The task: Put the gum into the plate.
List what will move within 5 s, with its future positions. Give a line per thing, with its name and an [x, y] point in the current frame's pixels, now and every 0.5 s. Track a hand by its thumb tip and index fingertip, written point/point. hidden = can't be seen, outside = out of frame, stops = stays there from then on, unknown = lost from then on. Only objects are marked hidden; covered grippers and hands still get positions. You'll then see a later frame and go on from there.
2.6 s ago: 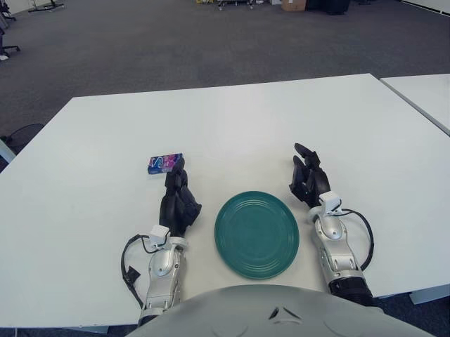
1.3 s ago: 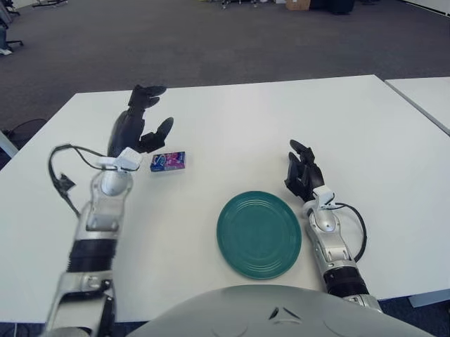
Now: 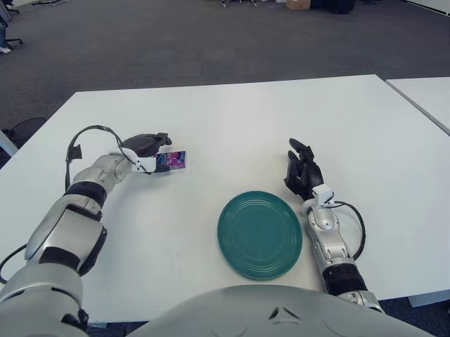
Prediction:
blue and pink gum pack: [167, 162] [168, 162] [168, 160] [166, 153] [165, 152] [167, 124] [195, 140] [231, 169] [258, 195] [255, 208] [257, 219]
left robot hand: [169, 168]/[171, 143] [179, 172]/[179, 147] [179, 170]/[179, 147] [173, 163]/[178, 145] [173, 162]/[180, 145] [176, 136]/[184, 114] [200, 153]/[215, 135] [231, 181]/[253, 170] [254, 206]/[282, 201] [253, 218]/[282, 219] [253, 227]/[285, 227]

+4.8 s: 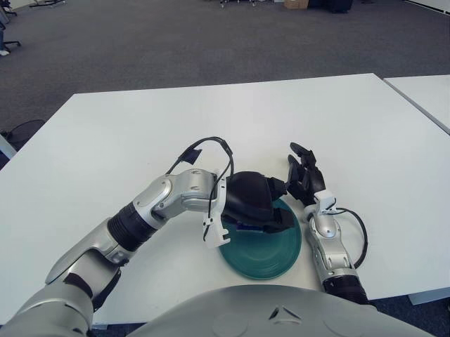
blue and pink gum pack: [253, 216] [263, 224] [270, 232] [267, 241] stops
left robot hand: [252, 225]/[281, 229] [256, 230]/[291, 225] [259, 236]/[299, 221] [259, 241]/[305, 218] [255, 234]/[306, 205] [222, 201]/[249, 178] [190, 168]/[193, 151] [179, 160]/[172, 145] [181, 168]/[175, 153] [184, 175]/[179, 161] [187, 175]/[184, 163]
right robot hand: [289, 155]/[290, 143] [289, 154]/[290, 141] [289, 151]/[290, 139] [287, 147]/[290, 135] [287, 143]/[292, 131] [287, 145]/[290, 134] [286, 147]/[289, 136] [287, 147]/[289, 136] [289, 146]/[291, 135] [292, 145]/[292, 133] [295, 143]/[296, 131]

